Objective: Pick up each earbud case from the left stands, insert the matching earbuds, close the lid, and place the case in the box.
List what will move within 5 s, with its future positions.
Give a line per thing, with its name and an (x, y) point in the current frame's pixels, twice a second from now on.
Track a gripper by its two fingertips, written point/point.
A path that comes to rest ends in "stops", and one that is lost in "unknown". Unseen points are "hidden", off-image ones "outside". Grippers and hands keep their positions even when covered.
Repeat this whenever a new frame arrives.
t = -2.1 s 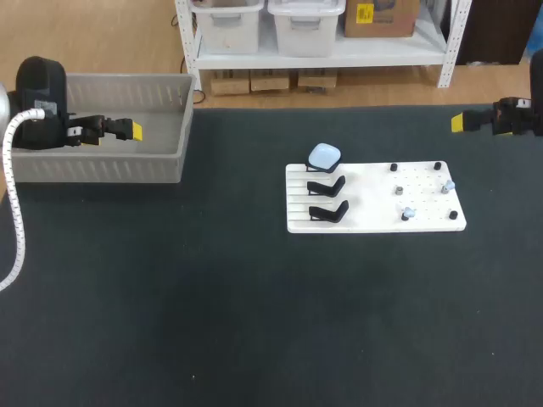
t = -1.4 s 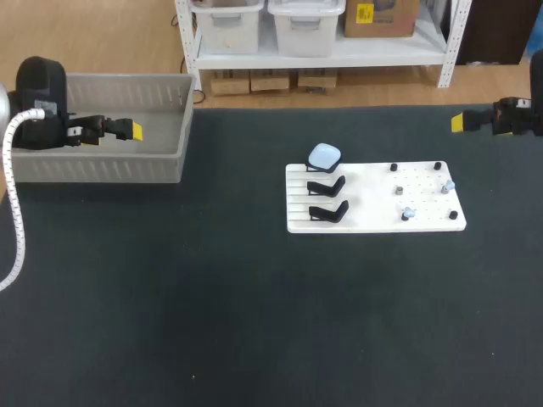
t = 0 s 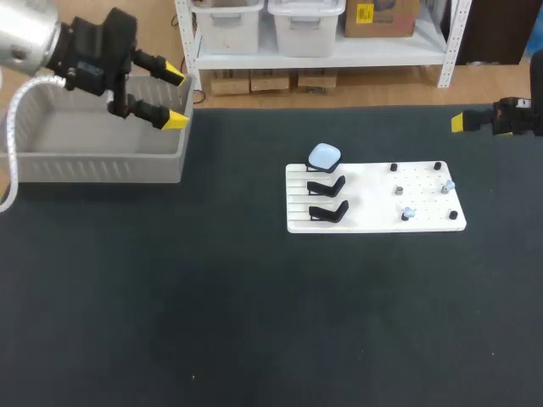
robot's left gripper: (182, 82)/(185, 120) (189, 81)/(187, 116) (193, 84)/(192, 119) (223, 96)/(220, 130) (245, 111)/(241, 144) (263, 120)/(259, 152) (276, 129)/(275, 160) (287, 137)/(287, 169) (297, 141)/(295, 173) (303, 143)/(302, 169) (308, 147)/(306, 168)

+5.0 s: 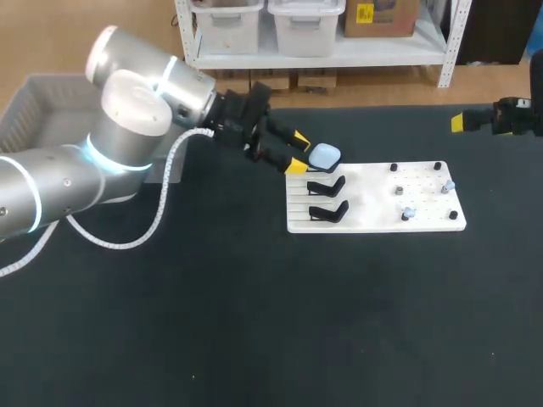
light blue earbud case: (324, 157) (324, 157) (324, 157) (324, 157) (324, 157) (323, 150) (323, 142) (318, 120) (318, 118) (318, 121) (322, 124)
robot's left gripper: (307, 147)/(305, 168) (314, 148)/(312, 166) (316, 148)/(314, 165) (318, 151)/(317, 166) (320, 152)/(319, 166) (322, 155)/(321, 166) (322, 147)/(321, 155) (316, 120)/(315, 127) (316, 114)/(314, 123) (317, 122)/(316, 132) (321, 125)/(321, 134)

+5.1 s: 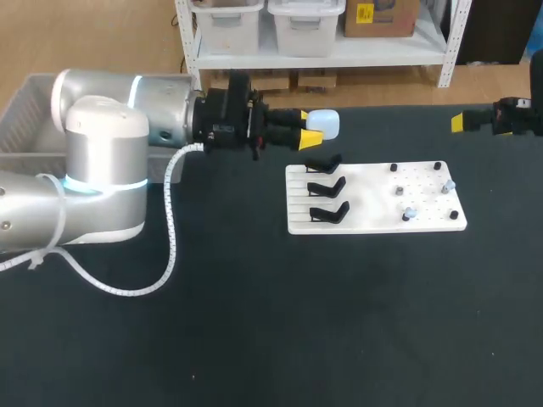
robot's right gripper: (455, 127)/(493, 130) (455, 127)/(493, 130) (455, 127)/(493, 130) (419, 136)/(455, 132) (372, 140)/(409, 132) (342, 135)/(379, 128) (330, 135)/(368, 128) (329, 136)/(367, 130) (327, 132)/(365, 127) (329, 113)/(368, 108) (363, 108)/(403, 96)

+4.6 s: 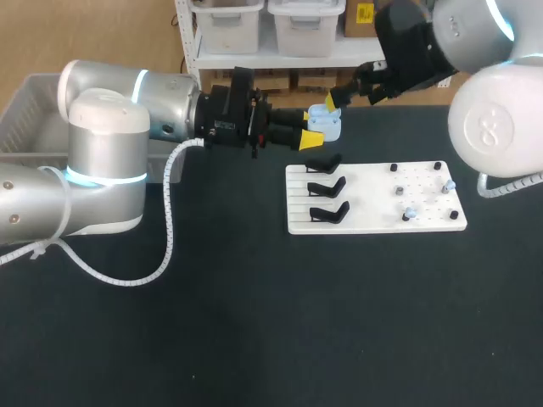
robot's right gripper: (331, 108)/(370, 101) (375, 112)/(417, 99) (423, 150)/(468, 128) (433, 183)/(474, 158) (434, 187)/(467, 166) (441, 185)/(458, 174) (444, 193)/(463, 180) (442, 194)/(459, 182) (444, 191)/(458, 182) stops

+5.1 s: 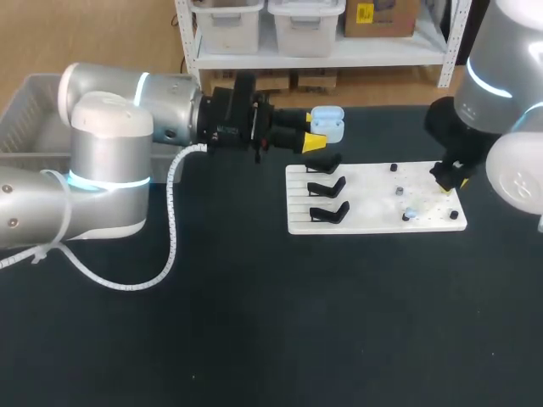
light blue earbud: hidden hidden hidden hidden (396, 156) (381, 141) (357, 122) (351, 122) (347, 122) (344, 125) (333, 122)
robot's right gripper: (447, 191)/(455, 186) (448, 190)/(455, 186) (438, 176)/(446, 172) (403, 166)/(415, 164) (392, 160)/(404, 158) (375, 143)/(387, 142) (352, 126)/(364, 127) (344, 125)/(355, 127) (344, 125)/(355, 127) (342, 127)/(353, 130) (333, 124)/(343, 127)

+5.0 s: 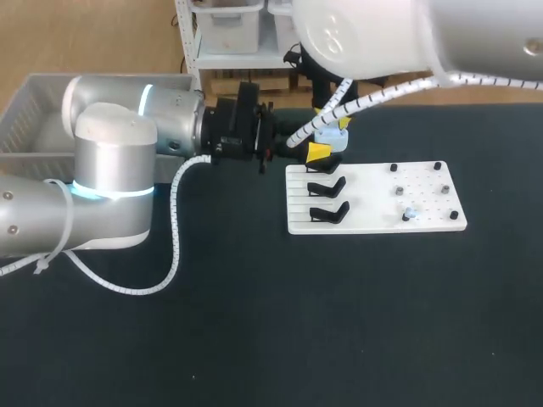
robot's right gripper: (333, 124)/(343, 127) (330, 123)/(340, 126) (330, 125)/(340, 128) (333, 126)/(343, 129) (332, 128)/(342, 131) (323, 117)/(361, 124) (378, 143)/(407, 148) (398, 180)/(426, 187) (404, 202)/(433, 210) (401, 211)/(425, 218) (402, 215)/(423, 221)

